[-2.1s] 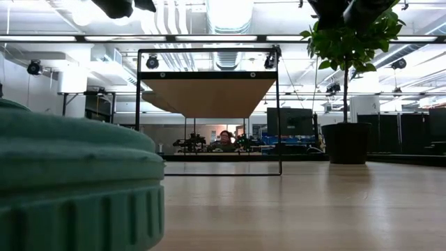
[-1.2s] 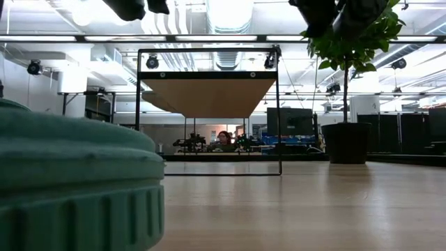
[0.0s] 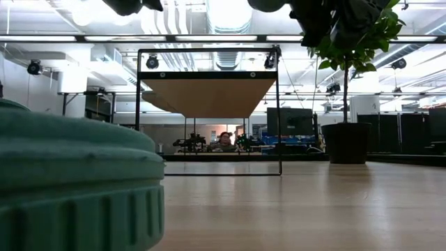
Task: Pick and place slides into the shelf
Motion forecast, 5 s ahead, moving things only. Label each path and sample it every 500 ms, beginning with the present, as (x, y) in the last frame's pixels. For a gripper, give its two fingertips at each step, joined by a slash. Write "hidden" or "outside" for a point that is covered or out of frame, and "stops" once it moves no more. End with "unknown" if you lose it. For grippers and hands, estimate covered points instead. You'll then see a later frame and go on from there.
green slide sandal: (268, 1) (266, 2) (263, 3) (252, 4) (251, 3) (246, 2) (234, 2) (215, 3) (192, 5) (194, 14) (202, 24)

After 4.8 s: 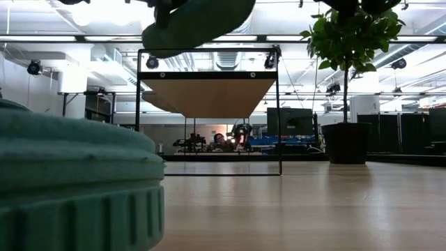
green slide sandal: (199, 20) (205, 32) (211, 44) (217, 53) (221, 58) (223, 62) (222, 66) (222, 69) stops
robot's left gripper: outside (196, 9)/(196, 9) (206, 22)/(206, 22) (221, 36)/(221, 36) (223, 38)/(223, 40) (222, 36)/(221, 48) (223, 34)/(222, 51) (219, 39)/(215, 56) (199, 16)/(196, 22) outside outside
robot's right gripper: outside outside outside outside outside outside outside outside outside (276, 19)/(264, 10) (272, 49)/(259, 38)

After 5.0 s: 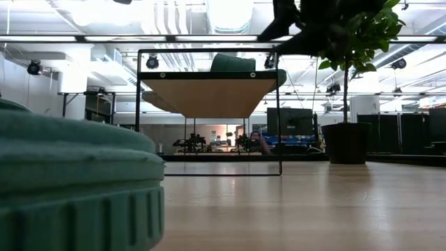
robot's left gripper: outside outside (161, 11)/(161, 11) (158, 9)/(157, 9) (155, 18)/(154, 18) (153, 23)/(152, 22) stops
robot's right gripper: (272, 49)/(259, 38) (297, 44)/(278, 34) (291, 76)/(277, 62) (282, 80)/(275, 73) (271, 77)/(269, 74) (270, 83)/(268, 80) (271, 87)/(269, 84) (272, 89)/(270, 87) (276, 94)/(272, 88) (282, 92)/(276, 84) (289, 57)/(284, 52)

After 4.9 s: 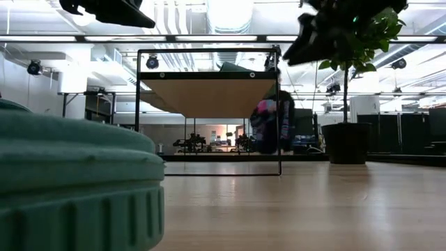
robot's left gripper: (152, 23)/(152, 23) (153, 21)/(153, 21) (150, 17)/(150, 16) (129, 3)/(128, 1) (81, 37)/(80, 35) (32, 51)/(34, 14) outside outside outside outside outside
robot's right gripper: (287, 68)/(283, 63) outside (311, 28)/(309, 27) (311, 49)/(311, 48) (311, 57)/(310, 57) (319, 73)/(319, 73) (335, 91)/(335, 91) (341, 88)/(340, 87) stops

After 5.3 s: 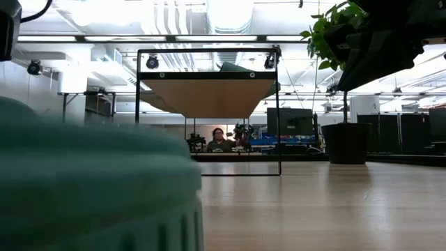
green slide sandal: (89, 183) (104, 170) (118, 157) (159, 19) (199, 4) (233, 1) (240, 2) (248, 3) (258, 3) (259, 5) (270, 4)
robot's right gripper: (341, 89)/(341, 88) (342, 89)/(341, 89) (329, 64)/(329, 63) outside outside outside outside outside outside outside outside

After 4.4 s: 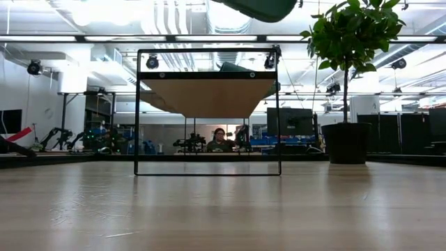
green slide sandal: (256, 6) (268, 5) (279, 3) hidden hidden hidden hidden hidden hidden hidden hidden

